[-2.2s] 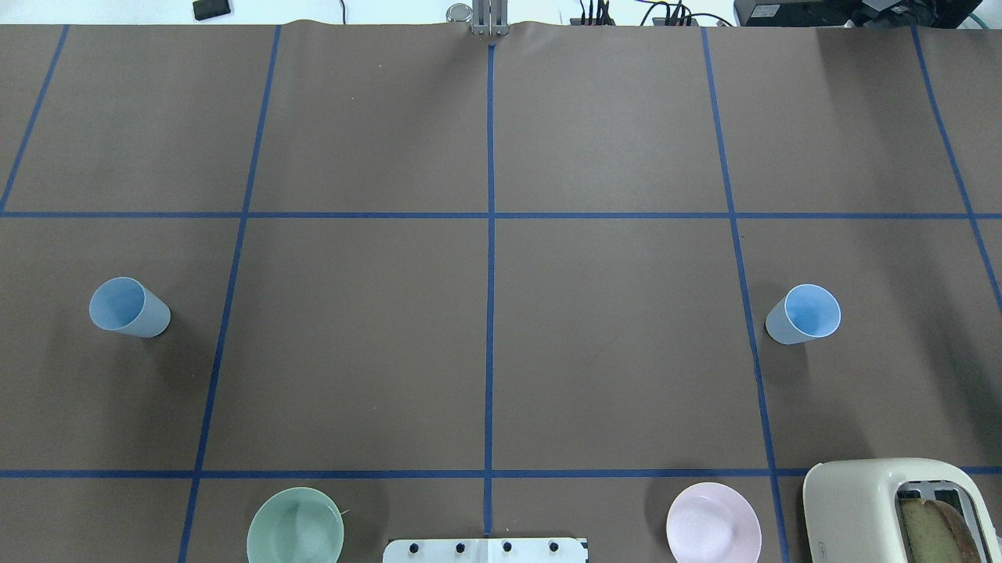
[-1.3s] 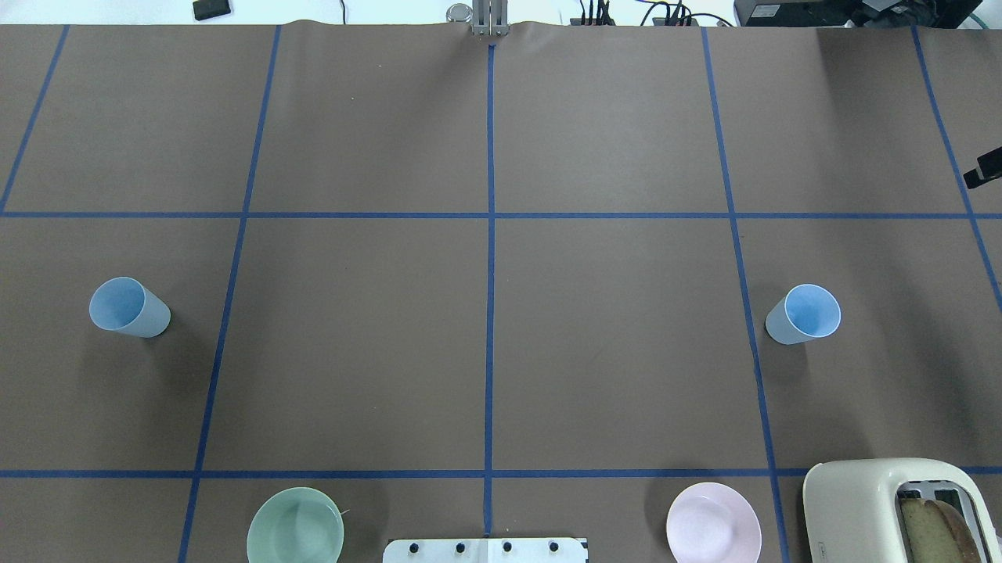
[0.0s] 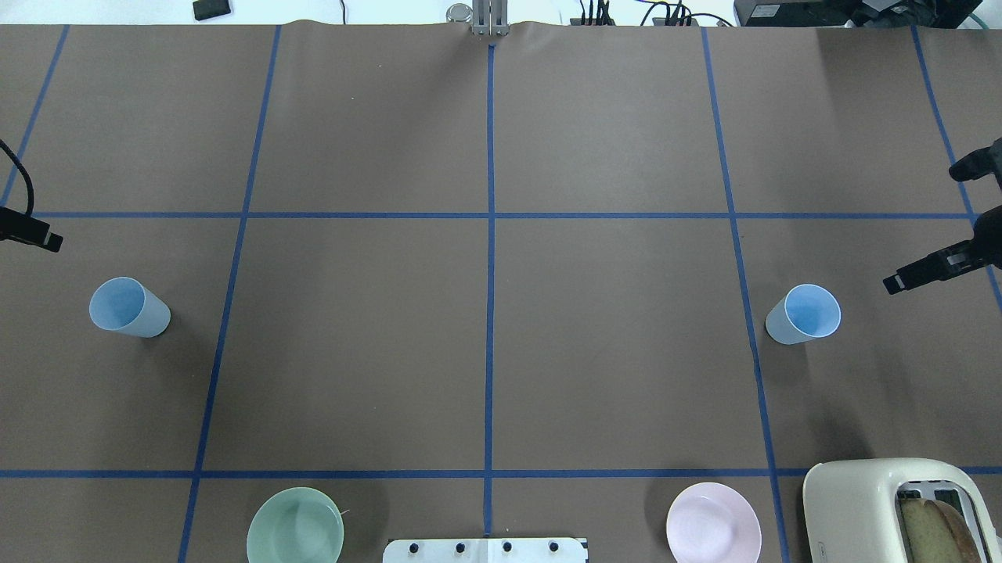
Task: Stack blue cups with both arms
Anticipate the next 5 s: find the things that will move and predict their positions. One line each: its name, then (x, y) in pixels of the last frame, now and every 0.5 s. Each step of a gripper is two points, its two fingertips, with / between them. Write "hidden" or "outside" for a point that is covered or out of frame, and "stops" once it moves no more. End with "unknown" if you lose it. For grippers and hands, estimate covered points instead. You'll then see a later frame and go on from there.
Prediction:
light blue cup: (130, 308) (130, 308) (130, 308) (131, 309) (132, 309) (135, 308) (173, 278) (270, 267) (357, 286) (416, 299) (463, 305)
light blue cup: (803, 314) (803, 314) (803, 314) (803, 314) (803, 314) (803, 314) (803, 314) (803, 314) (800, 316) (795, 297) (791, 265)
robot's left gripper: outside/(55, 243) (30, 255)/(85, 263) (51, 279)/(105, 286) (74, 299)/(117, 306) (96, 308)/(112, 310) (105, 305)/(106, 305) (137, 283)/(138, 283) (239, 269)/(240, 268) (337, 290)/(339, 289) (391, 305)/(392, 304) (436, 308)/(438, 308)
robot's right gripper: (893, 285)/(941, 268) (857, 300)/(905, 284) (850, 304)/(897, 287) (832, 309)/(878, 290) (822, 310)/(868, 291) (817, 309)/(863, 290) (810, 315)/(856, 295) (805, 317)/(845, 299) (811, 313)/(827, 306) (819, 303)/(821, 302) (810, 258)/(811, 257)

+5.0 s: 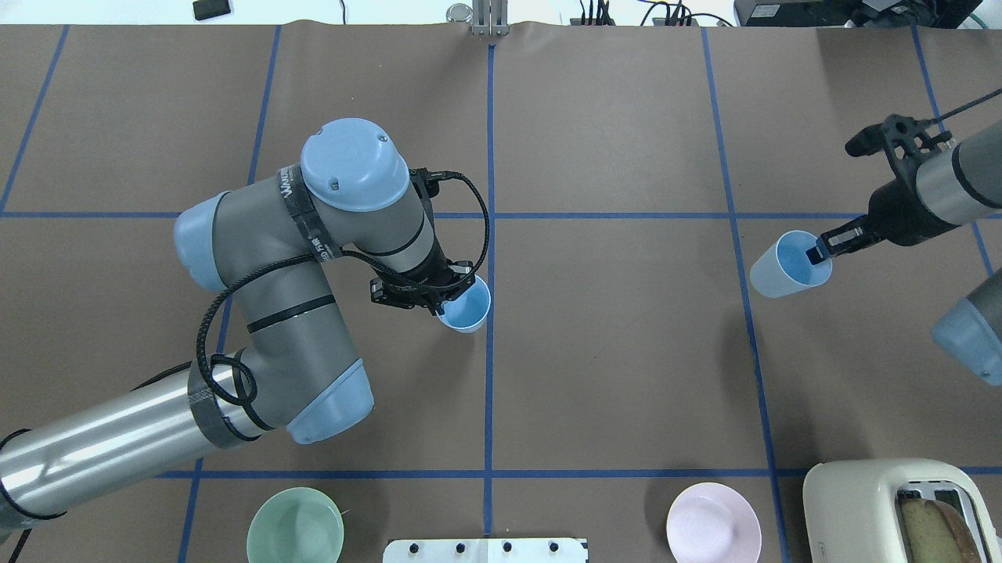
light blue cup: (463, 305) (474, 307) (484, 310) stops
light blue cup: (791, 264) (758, 219) (723, 175) (660, 180) (581, 208) (516, 243) (499, 279) (492, 292) (487, 294) stops
robot's left gripper: (437, 308)/(438, 308) (460, 310)/(461, 310) (459, 311)/(471, 310) (432, 300)/(487, 293) (356, 264)/(420, 264) (292, 240)/(357, 249) (285, 239)/(349, 249) (282, 241)/(347, 251) stops
robot's right gripper: (810, 256)/(811, 256) (778, 188)/(780, 188) (749, 169)/(751, 169) (686, 176)/(687, 176) (602, 200)/(604, 200) (540, 240)/(542, 240) (522, 282)/(524, 282) (518, 289)/(520, 289) (509, 290)/(511, 290) stops

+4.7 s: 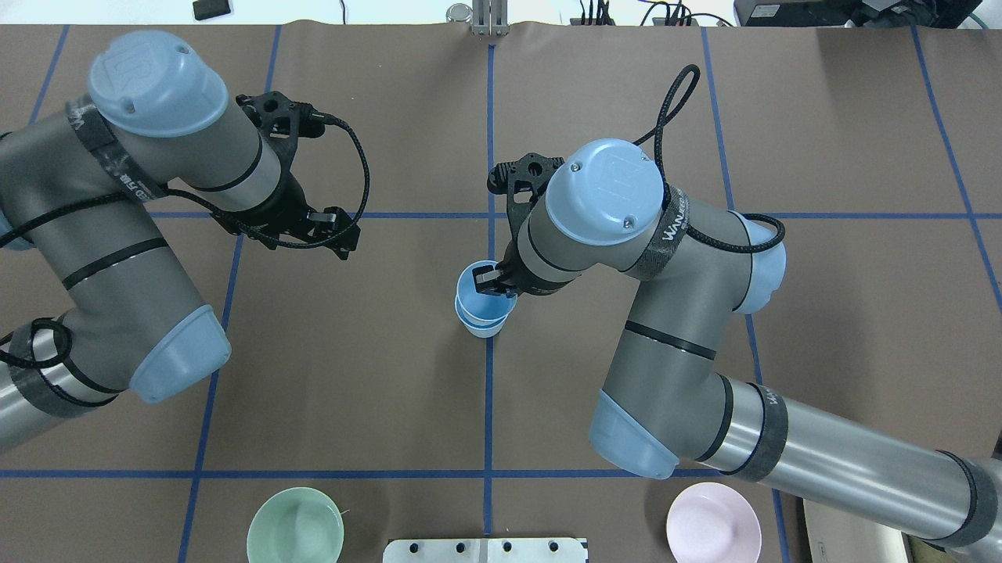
robot's left gripper: (279, 242)/(343, 252) (277, 243)/(341, 253) (264, 230)/(329, 240) (213, 193)/(277, 208) (71, 142)/(132, 165) outside outside outside outside outside outside
robot's right gripper: (509, 291)/(511, 291) (496, 288)/(530, 282) (537, 218)/(602, 215) (611, 138)/(677, 141) (686, 137)/(750, 134) (804, 149)/(866, 141) (912, 138)/(974, 133) outside outside stops

